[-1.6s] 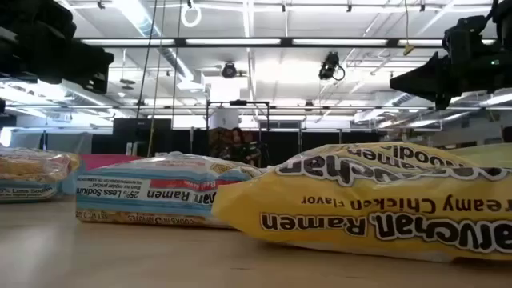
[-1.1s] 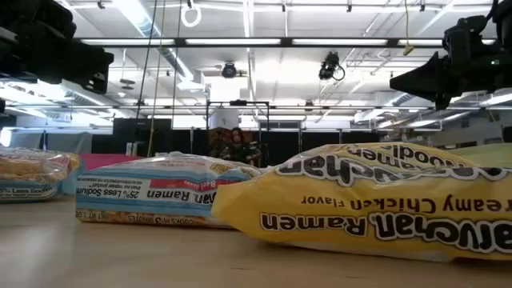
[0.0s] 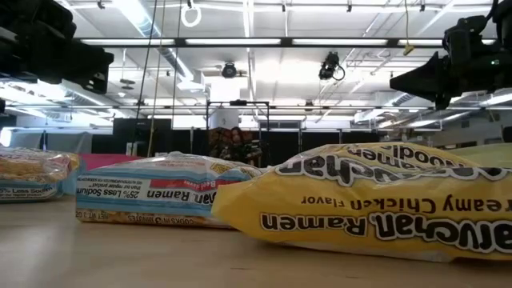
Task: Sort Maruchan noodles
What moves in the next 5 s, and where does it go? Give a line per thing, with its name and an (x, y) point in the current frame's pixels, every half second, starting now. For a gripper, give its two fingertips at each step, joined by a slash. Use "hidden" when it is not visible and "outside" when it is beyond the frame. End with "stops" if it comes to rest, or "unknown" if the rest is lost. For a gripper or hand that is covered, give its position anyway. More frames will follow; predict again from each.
robot's right gripper: (389, 84)/(389, 87) (389, 84)/(389, 87) (388, 81)/(389, 84) (389, 51)/(387, 55) (354, 21)/(352, 28) outside outside outside outside outside (415, 52)/(415, 52)

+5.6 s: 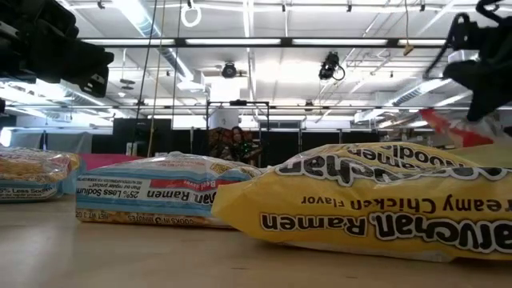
red ramen packet: (464, 134) (459, 141) (455, 148) (452, 152) hidden hidden hidden hidden hidden hidden (426, 139)
robot's right gripper: (471, 119)/(471, 119) (465, 131)/(466, 130) (466, 147)/(478, 141) (471, 145)/(491, 139) (449, 180)/(470, 176) (474, 171)/(496, 164) (453, 177)/(470, 173) (388, 140)/(409, 135) (406, 175)/(422, 169) (421, 167)/(421, 167) (409, 107)/(409, 107)

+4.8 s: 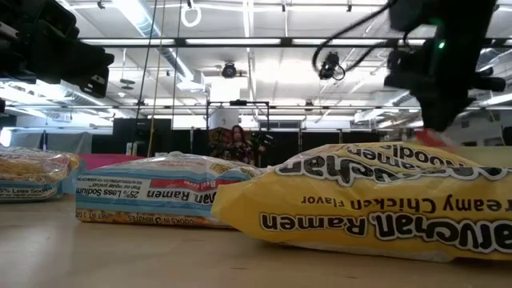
red ramen packet: (442, 154) (402, 117) (420, 127) (425, 141) hidden hidden hidden hidden (438, 154) (459, 141) (468, 145)
yellow-green bin: (467, 169) (467, 169) (467, 169) (460, 170) (451, 170) (450, 170) (450, 170) (450, 170) (452, 170) (455, 170) (459, 170)
robot's right gripper: (427, 137)/(427, 137) (398, 94)/(398, 95) (421, 101)/(422, 101) (425, 129)/(425, 129) (432, 134)/(435, 134) (424, 127)/(427, 120) (433, 134)/(417, 131) (432, 158)/(415, 158) (439, 148)/(438, 148) (466, 118)/(466, 118) (491, 133)/(491, 133)

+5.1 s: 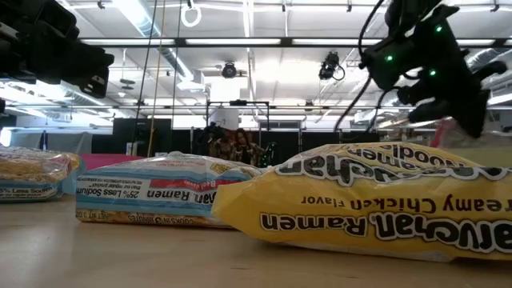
red ramen packet: (469, 147) hidden (468, 130) (472, 135) (480, 142) (487, 149) hidden hidden (502, 150) (502, 149) (502, 146)
yellow-green bin: (459, 170) (438, 170) (456, 168) (463, 167) stops
robot's right gripper: (477, 139)/(477, 139) (398, 159)/(398, 159) (449, 117)/(449, 117) (497, 132)/(497, 132) outside (433, 135)/(451, 132) (489, 177)/(491, 176) (508, 172)/(508, 171) (494, 155)/(496, 150) (441, 137)/(449, 133) (272, 108)/(283, 112)

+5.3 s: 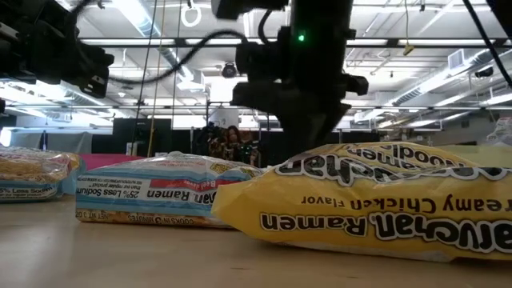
robot's right gripper: (298, 162)/(309, 157) (299, 179)/(314, 171) (308, 187)/(317, 180) (319, 76)/(319, 76) (368, 24)/(368, 24) (353, 122)/(351, 121) (365, 139)/(359, 135) (395, 66)/(409, 89) (358, 132)/(410, 176) (321, 148)/(367, 190) (321, 160)/(338, 174)

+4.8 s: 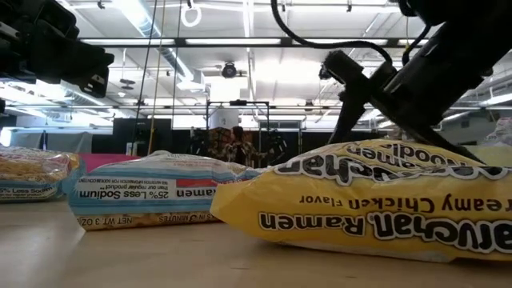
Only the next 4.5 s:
red ramen packet: hidden (340, 136) (423, 100) (471, 120) (488, 140) (489, 133) (491, 125) (485, 140) (461, 147) (456, 146)
robot's right gripper: (321, 157)/(354, 186) (307, 108)/(309, 110) (407, 97)/(409, 97) (453, 102)/(454, 102) (495, 136)/(497, 135) (497, 112)/(499, 112) (505, 101)/(506, 101) (481, 139)/(482, 138) (444, 148)/(443, 147) (447, 128)/(442, 119)

